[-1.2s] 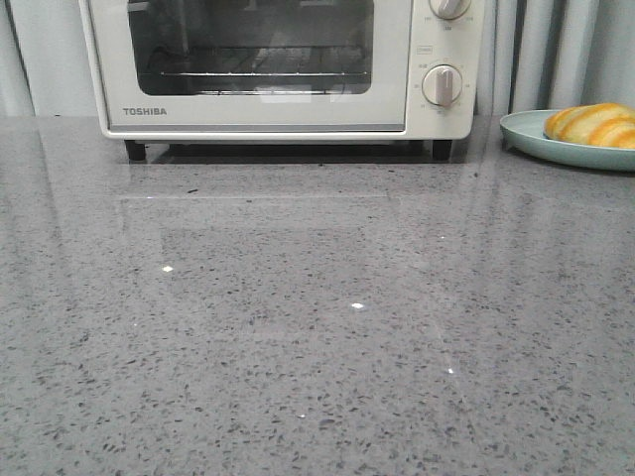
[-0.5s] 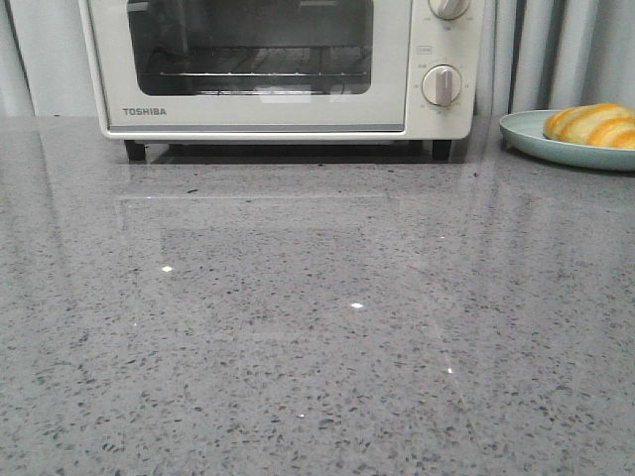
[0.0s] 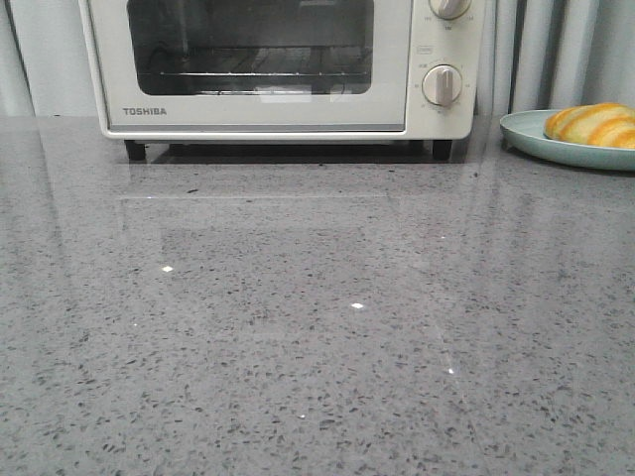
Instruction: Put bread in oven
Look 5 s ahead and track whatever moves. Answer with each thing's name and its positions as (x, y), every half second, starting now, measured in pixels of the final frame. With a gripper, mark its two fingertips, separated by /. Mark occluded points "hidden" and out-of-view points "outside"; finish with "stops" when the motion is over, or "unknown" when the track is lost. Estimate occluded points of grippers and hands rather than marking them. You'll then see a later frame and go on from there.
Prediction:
white oven door with glass window: (250, 63) (250, 63) (250, 63) (249, 63) (247, 64) (246, 64) (228, 167) stops
golden croissant: (596, 126) (596, 126) (596, 126) (596, 126) (596, 126) (596, 126) (596, 126) (596, 126) (596, 126) (594, 82) (422, 59)
left gripper: outside outside outside outside outside outside (221, 174)/(228, 87) (190, 104)/(179, 20) outside outside outside
right gripper: outside outside outside outside outside outside outside outside (606, 136)/(617, 121) (606, 107)/(617, 92) (445, 88)/(460, 72)

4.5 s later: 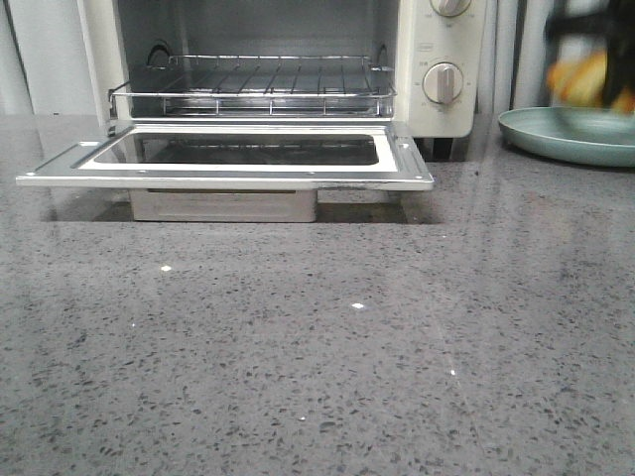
golden croissant: (594, 82) (422, 59) (249, 35) (278, 50) (282, 58) stops
right gripper: (606, 107)/(617, 92) (445, 88)/(460, 72) (285, 68)/(303, 53) (273, 66)/(336, 64) outside outside outside outside outside outside outside

